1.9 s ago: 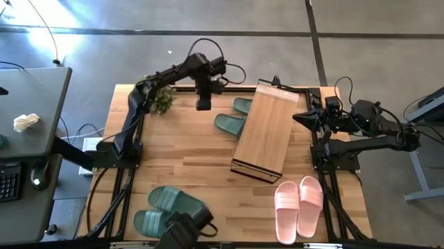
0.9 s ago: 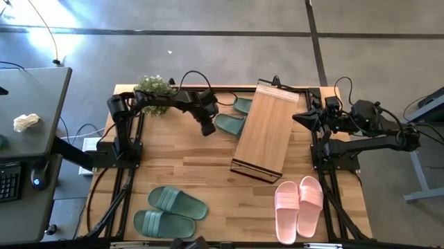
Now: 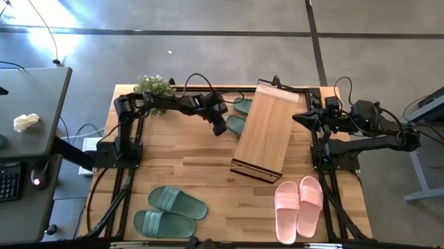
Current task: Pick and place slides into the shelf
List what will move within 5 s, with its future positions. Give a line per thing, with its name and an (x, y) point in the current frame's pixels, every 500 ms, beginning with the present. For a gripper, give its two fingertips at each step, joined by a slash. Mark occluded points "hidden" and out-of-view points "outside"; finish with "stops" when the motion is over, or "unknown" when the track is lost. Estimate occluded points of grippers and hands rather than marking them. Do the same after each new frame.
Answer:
robot's left gripper: (226, 124)/(226, 124) (231, 128)/(231, 128) (234, 127)/(234, 127) (213, 115)/(213, 115) (213, 115)/(213, 115) (218, 98)/(218, 98) (228, 97)/(228, 97) (232, 103)/(232, 103) (234, 104)/(234, 104) stops
robot's right gripper: (292, 117)/(292, 117) (295, 125)/(295, 125) (304, 142)/(304, 142) (301, 139)/(301, 139) (295, 137)/(295, 137) (294, 139)/(294, 139) (293, 139)/(293, 139) (293, 139)/(293, 139) (293, 138)/(293, 138) (298, 128)/(298, 128) (298, 119)/(298, 119)

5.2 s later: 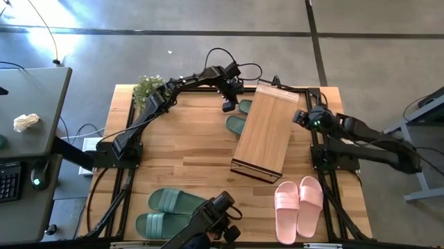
robot's left gripper: (238, 104)/(238, 104) (239, 104)/(239, 104) (240, 102)/(240, 102) (240, 102)/(240, 102) (239, 102)/(239, 102) (239, 103)/(239, 103) (239, 103)/(239, 103) (239, 102)/(239, 102) (239, 100)/(239, 100) (236, 97)/(236, 97) (225, 103)/(225, 103)
robot's right gripper: (296, 117)/(296, 117) (290, 116)/(290, 116) (288, 116)/(288, 116) (294, 127)/(294, 127) (289, 129)/(289, 129) (287, 127)/(287, 127) (288, 122)/(288, 122) (285, 119)/(285, 119) stops

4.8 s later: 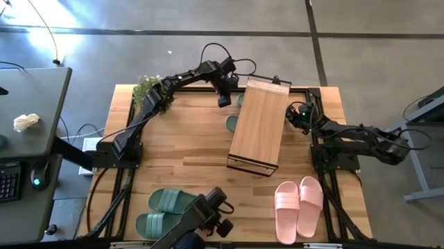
robot's left gripper: (229, 99)/(229, 99) (219, 104)/(219, 104) (219, 114)/(219, 114) (216, 124)/(216, 124) (221, 120)/(221, 120) (223, 115)/(223, 115) (227, 107)/(227, 107) (234, 122)/(234, 122) (241, 92)/(241, 92) (216, 108)/(216, 108) (208, 121)/(208, 121)
robot's right gripper: (287, 116)/(287, 116) (289, 118)/(289, 118) (288, 127)/(288, 127) (286, 134)/(286, 134) (284, 141)/(284, 141) (282, 139)/(282, 139) stops

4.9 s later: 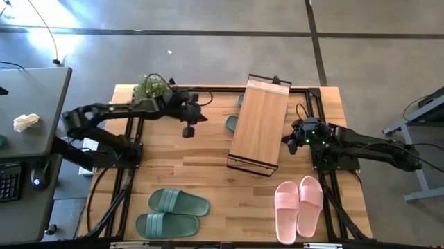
robot's left gripper: (207, 119)/(207, 119) (216, 124)/(216, 124) (218, 127)/(218, 127) (218, 126)/(218, 126) (219, 125)/(219, 125) (220, 124)/(220, 124) stops

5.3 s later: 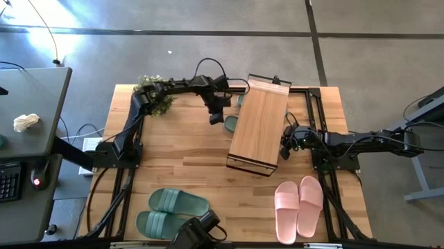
robot's left gripper: (223, 123)/(223, 123) (221, 123)/(221, 123) (224, 122)/(224, 122) (227, 121)/(227, 121) (228, 120)/(228, 120) (228, 120)/(228, 120) (228, 120)/(228, 120) (228, 120)/(228, 120) (225, 119)/(225, 119) (215, 125)/(215, 125) (226, 140)/(226, 140)
robot's right gripper: (274, 139)/(274, 139) (272, 142)/(272, 142) (275, 137)/(275, 137) (282, 131)/(282, 131) (279, 135)/(279, 135) (277, 140)/(277, 140) (276, 142)/(276, 142) (279, 135)/(279, 135) stops

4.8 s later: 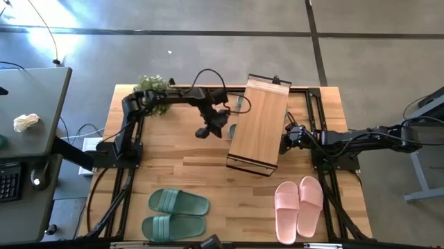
robot's left gripper: (221, 139)/(221, 139) (228, 139)/(228, 139) (225, 138)/(225, 138) (231, 138)/(231, 138) (234, 132)/(234, 132) (236, 129)/(236, 129) stops
robot's right gripper: (278, 136)/(278, 136) (278, 136)/(278, 136) (278, 136)/(278, 136) (278, 136)/(278, 136) (277, 135)/(277, 135) (278, 133)/(278, 133) (279, 130)/(279, 130) (280, 138)/(280, 138) (289, 143)/(289, 143) (294, 140)/(294, 140) (294, 140)/(294, 140)

